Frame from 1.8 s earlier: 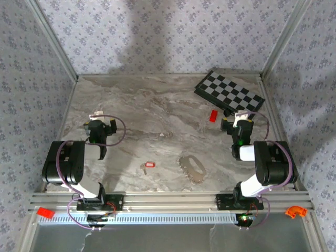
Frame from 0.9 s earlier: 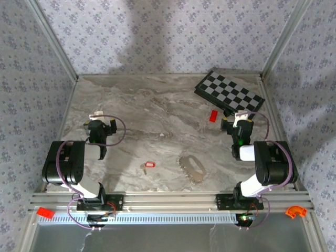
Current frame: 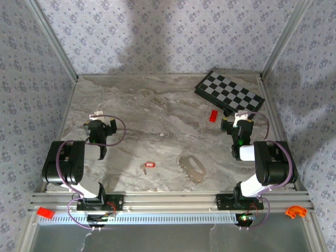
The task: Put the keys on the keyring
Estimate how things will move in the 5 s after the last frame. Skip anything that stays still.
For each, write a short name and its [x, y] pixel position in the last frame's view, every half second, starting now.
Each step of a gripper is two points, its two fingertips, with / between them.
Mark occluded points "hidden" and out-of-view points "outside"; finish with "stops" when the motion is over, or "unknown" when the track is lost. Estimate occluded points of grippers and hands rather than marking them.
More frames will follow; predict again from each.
robot's left gripper: [91, 123]/[109, 120] [91, 123]/[109, 120] [91, 123]/[109, 120] [91, 122]/[110, 119] [101, 120]/[120, 116] [132, 133]/[147, 133] [142, 138]/[156, 141] [143, 139]/[158, 143] [143, 139]/[157, 142] [141, 137]/[156, 141] [140, 137]/[155, 141]
robot's right gripper: [227, 119]/[245, 121] [226, 119]/[244, 121] [226, 119]/[244, 121] [226, 115]/[245, 117] [220, 107]/[239, 110] [188, 140]/[203, 138] [182, 152]/[190, 150] [181, 155]/[186, 153] [181, 156]/[185, 155] stops

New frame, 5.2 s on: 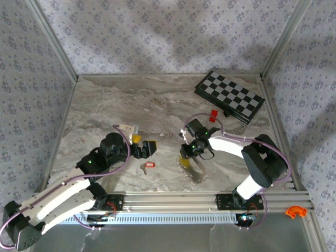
metal plate with keyrings: [192, 169] [192, 169] [192, 169] [191, 169] [180, 156] [184, 163] [178, 155] [177, 150] [180, 148] [181, 150] [180, 154]
robot's left gripper: [140, 137]/[155, 141] [140, 137]/[155, 141] [140, 137]/[155, 141] [140, 137]/[155, 141] [151, 135]/[162, 146] [165, 139]/[169, 151] [171, 141]/[173, 151] [182, 149]/[182, 155] [179, 145]/[180, 152] [173, 142]/[175, 148] [179, 148]/[179, 152]
robot's right gripper: [182, 156]/[183, 156] [181, 156]/[183, 155] [180, 155]/[182, 155] [180, 154]/[180, 154] [180, 147]/[180, 146] [179, 148]/[179, 147] [180, 141]/[180, 141] [183, 139]/[183, 139] [185, 138]/[185, 137] [181, 141]/[181, 140] [180, 140]/[180, 140]

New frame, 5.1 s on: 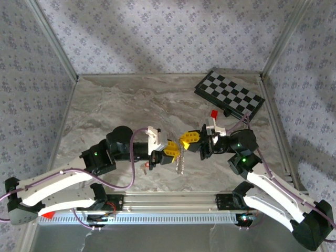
robot's left gripper: [179, 149]/[180, 153] [172, 145]/[173, 152] [174, 143]/[175, 150] [177, 143]/[178, 147] [177, 145]/[177, 145] [177, 146]/[177, 146] [173, 150]/[173, 150] [173, 150]/[173, 151] [173, 151]/[173, 151] [173, 151]/[173, 151] [167, 147]/[169, 154]
robot's right gripper: [180, 140]/[180, 139] [181, 139]/[181, 138] [180, 143]/[180, 142] [181, 146]/[181, 145] [181, 146]/[181, 146] [183, 149]/[183, 142] [180, 153]/[181, 145] [178, 154]/[178, 147] [176, 152]/[177, 147] [176, 152]/[176, 151] [177, 152]/[177, 151]

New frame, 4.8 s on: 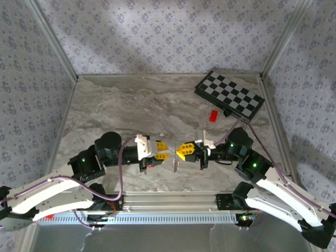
metal plate with keyrings: [176, 157] [179, 155] [181, 156] [182, 153] [184, 152] [183, 153] [183, 154] [182, 155] [180, 156] [178, 157] [177, 158]
robot's left gripper: [168, 148]/[169, 154] [170, 147]/[172, 154] [174, 142]/[176, 151] [178, 143]/[179, 149] [179, 144]/[180, 147] [180, 144]/[181, 147] [180, 143]/[181, 148] [180, 146]/[180, 146] [179, 146]/[180, 146] [176, 145]/[176, 146] [175, 153]/[175, 153]
robot's right gripper: [177, 152]/[177, 152] [179, 148]/[179, 148] [183, 145]/[183, 145] [182, 145]/[182, 145] [182, 146]/[182, 146] [183, 146]/[182, 146] [183, 147]/[183, 146] [182, 147]/[182, 146] [182, 152]/[183, 145] [185, 155]/[186, 146] [180, 159]/[182, 151]

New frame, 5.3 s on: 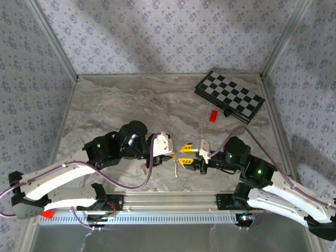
robot's left gripper: [175, 153]/[175, 153] [174, 153]/[174, 154] [174, 152]/[174, 155] [166, 146]/[168, 155] [170, 149]/[171, 158] [171, 150]/[172, 156] [172, 151]/[172, 154] [173, 149]/[173, 155] [174, 153]/[174, 154] stops
robot's right gripper: [178, 159]/[180, 151] [177, 157]/[179, 152] [178, 155]/[178, 154] [177, 158]/[177, 157] [177, 154]/[177, 153] [175, 156]/[175, 155] [174, 156]/[174, 155] [175, 155]/[175, 155] [176, 156]/[175, 155] [176, 161]/[177, 152] [175, 164]/[176, 156]

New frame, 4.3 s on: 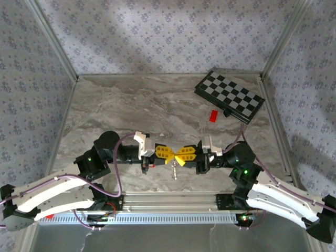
robot's left gripper: [174, 154]/[174, 154] [172, 155]/[172, 155] [172, 156]/[172, 156] [174, 156]/[174, 156] [174, 154]/[174, 157] [170, 146]/[171, 156] [171, 150]/[171, 159] [173, 153]/[173, 156] stops

